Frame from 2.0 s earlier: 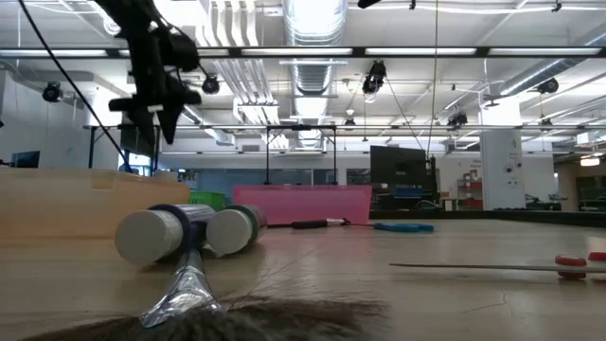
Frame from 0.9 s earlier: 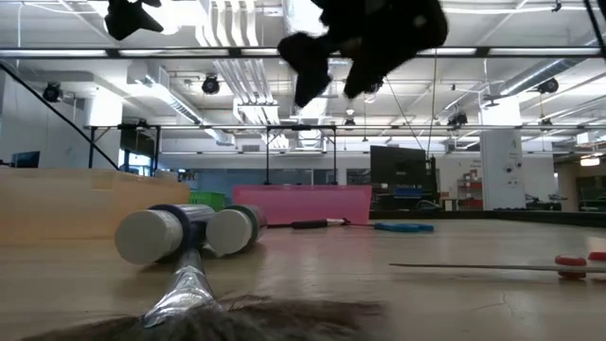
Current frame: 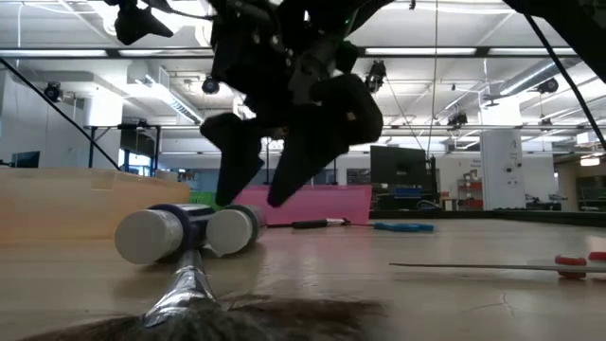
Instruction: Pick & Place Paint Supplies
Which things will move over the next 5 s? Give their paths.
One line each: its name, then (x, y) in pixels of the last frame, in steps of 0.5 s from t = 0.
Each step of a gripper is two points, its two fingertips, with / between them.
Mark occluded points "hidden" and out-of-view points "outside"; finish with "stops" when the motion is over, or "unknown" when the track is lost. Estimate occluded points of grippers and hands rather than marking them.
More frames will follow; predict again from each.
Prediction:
green paint bottle with white cap: (238, 228) (254, 229) hidden hidden hidden hidden hidden hidden (240, 34) (191, 85) (202, 139)
dark blue paint bottle with white cap: (169, 233) (156, 233) (163, 233) (170, 233) (165, 233) (154, 233) (173, 233) (163, 233) (153, 233) (165, 233) (156, 233)
robot's left gripper: (172, 37)/(171, 14) (172, 37)/(171, 14) (173, 36)/(171, 14) outside outside outside outside outside (223, 23)/(217, 18) (186, 71)/(184, 67) (202, 124)/(202, 122)
robot's right gripper: (271, 201)/(223, 202) (294, 234)/(254, 240) (333, 186)/(319, 198) (265, 23)/(259, 39) (288, 10)/(285, 25) (293, 5)/(290, 19) (293, 5)/(290, 19) (293, 1)/(289, 17) outside/(290, 32) outside/(304, 41) outside/(304, 40)

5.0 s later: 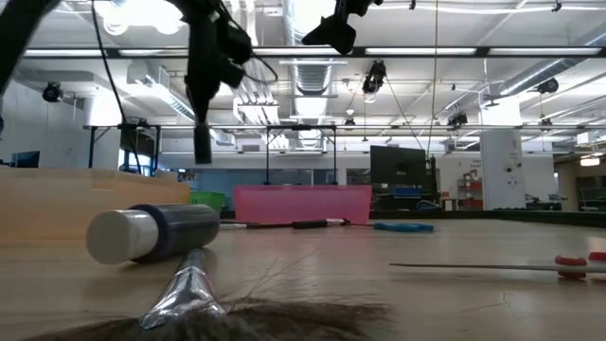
green paint bottle with white cap: (202, 139) (198, 155) (201, 164) (199, 173) (203, 178) (202, 180) (196, 184) (193, 191) stops
robot's left gripper: (202, 124)/(202, 122) (198, 143)/(200, 142) (201, 150)/(204, 149) (198, 157)/(202, 155) (201, 163)/(205, 162) (200, 164)/(204, 163) (193, 168)/(198, 167) (192, 174)/(197, 172) (190, 179)/(195, 177) (190, 179)/(195, 177) (191, 173)/(198, 172)

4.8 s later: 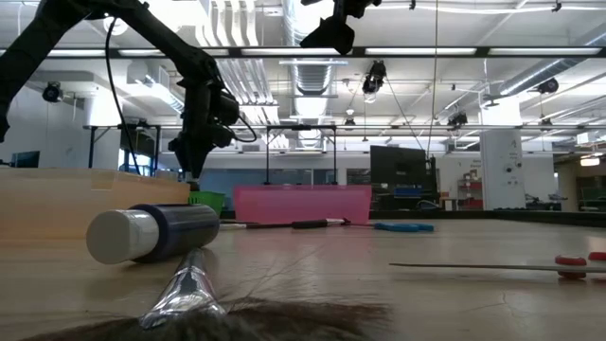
dark blue paint bottle with white cap: (156, 233) (156, 233) (156, 233) (156, 233) (157, 233) (171, 234) (178, 225) (180, 169) hidden hidden hidden
robot's left gripper: (189, 179)/(196, 177) (203, 147)/(209, 145) (219, 53)/(216, 50) (206, 21)/(207, 17) (208, 23)/(208, 19) (204, 26)/(205, 22) (204, 26)/(205, 21) (204, 24)/(203, 18) outside outside outside
robot's right gripper: (303, 3)/(302, 44) (303, 4)/(302, 44) (337, 12)/(314, 57) (292, 45)/(251, 79) (213, 127)/(162, 155) (256, 225)/(196, 249) (241, 227)/(215, 241) (247, 128)/(231, 146) outside/(281, 7) outside/(307, 3) outside/(306, 3)

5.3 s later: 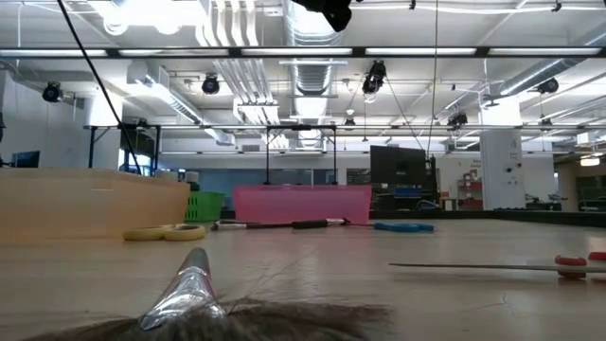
dark blue paint bottle with white cap: hidden hidden hidden hidden hidden (240, 77) (230, 99) (215, 136) (193, 155) (191, 166) (192, 169)
robot's left gripper: outside outside outside outside outside (214, 56)/(210, 51) (236, 86)/(239, 81) (208, 121)/(213, 117) (188, 137)/(193, 134) (188, 149)/(193, 147) (190, 152)/(195, 150)
robot's right gripper: outside/(307, 3) outside outside outside outside/(307, 1) outside/(317, 14) outside/(323, 19) outside/(323, 19) outside/(319, 18) stops

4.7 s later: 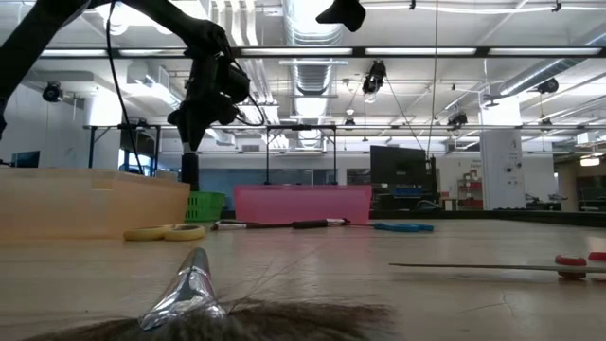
dark blue paint bottle with white cap: (190, 168) (193, 170) (189, 179) (186, 187) (187, 188) (188, 189) (188, 189) (187, 192) stops
robot's left gripper: (188, 151)/(193, 149) (191, 153)/(196, 151) (186, 161)/(191, 160) (182, 169)/(187, 168) (187, 171)/(192, 169) (186, 170)/(191, 169) (186, 170)/(192, 169) (183, 170)/(191, 168) (189, 161)/(196, 159) (241, 88)/(244, 79) (241, 24)/(241, 16)
robot's right gripper: outside/(318, 19) outside/(318, 19) outside/(317, 18) outside/(317, 18) outside/(317, 18) outside/(317, 18) outside/(316, 18) outside/(316, 18) outside/(316, 18) outside/(321, 22) (359, 1)/(351, 41)

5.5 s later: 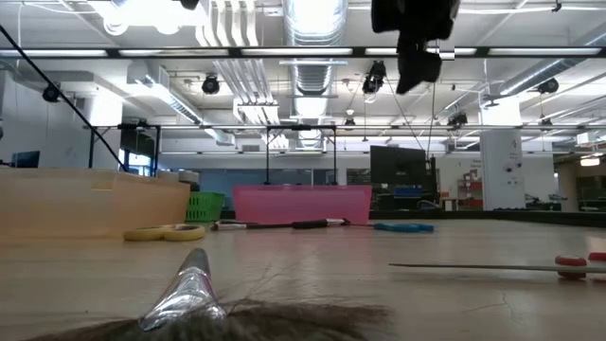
blue-handled scissors: (390, 226) (390, 226) (390, 226) (390, 226) (390, 226) (390, 226) (390, 226) (390, 226) (389, 225) (384, 219) (381, 213)
robot's right gripper: (399, 53)/(399, 91) (390, 143)/(398, 158) (374, 196)/(389, 200) (367, 210)/(378, 209) (362, 210)/(369, 210) (368, 222)/(376, 221) (368, 229)/(375, 227) (368, 232)/(375, 231) (367, 233)/(371, 232) (365, 231)/(366, 231) (346, 198)/(346, 198)

